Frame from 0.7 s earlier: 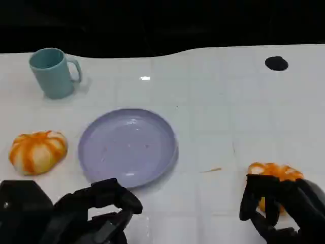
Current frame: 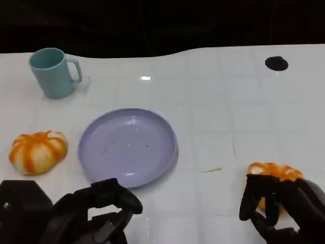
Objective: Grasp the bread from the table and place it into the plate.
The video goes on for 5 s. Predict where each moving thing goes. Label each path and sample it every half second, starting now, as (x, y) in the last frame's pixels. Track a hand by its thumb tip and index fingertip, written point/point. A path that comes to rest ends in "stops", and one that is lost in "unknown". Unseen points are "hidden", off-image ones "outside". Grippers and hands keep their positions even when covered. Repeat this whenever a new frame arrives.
orange striped bread roll: (275, 188) (275, 188) (275, 188) (275, 188) (273, 185) (270, 179) (267, 173) (245, 165) (218, 158) (183, 144) (160, 142)
left black robot hand: (127, 212)/(139, 210) (127, 212)/(139, 210) (127, 212)/(139, 210) (127, 212)/(138, 210) (127, 212)/(139, 210) (128, 212)/(140, 210) (129, 212)/(141, 210) (131, 213)/(143, 212) (133, 213)/(144, 213) (136, 216)/(147, 215) (137, 219)/(149, 219)
right black robot hand: (253, 214)/(244, 218) (257, 209)/(243, 204) (262, 209)/(246, 189) (269, 216)/(252, 172) (271, 216)/(255, 162) (264, 204)/(252, 160) (257, 193)/(250, 158) (233, 185)/(228, 154) (205, 177)/(202, 148) (172, 164)/(166, 135) (150, 160)/(143, 134)

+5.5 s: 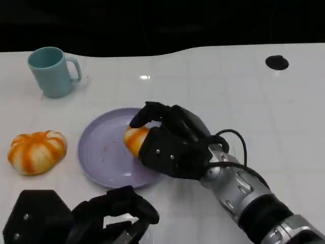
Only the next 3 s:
orange striped bread roll: (151, 145) (129, 159) stops
left black robot hand: (144, 222)/(156, 221) (142, 221)/(154, 220) (140, 220)/(152, 219) (139, 219)/(151, 218) (138, 217)/(149, 217) (135, 216)/(146, 216) (132, 218)/(143, 218)
right black robot hand: (142, 156)/(132, 126) (137, 161)/(128, 117) (162, 180)/(148, 130) (191, 197)/(173, 148) (236, 205)/(217, 187) (268, 208)/(254, 214) (269, 212)/(255, 218)

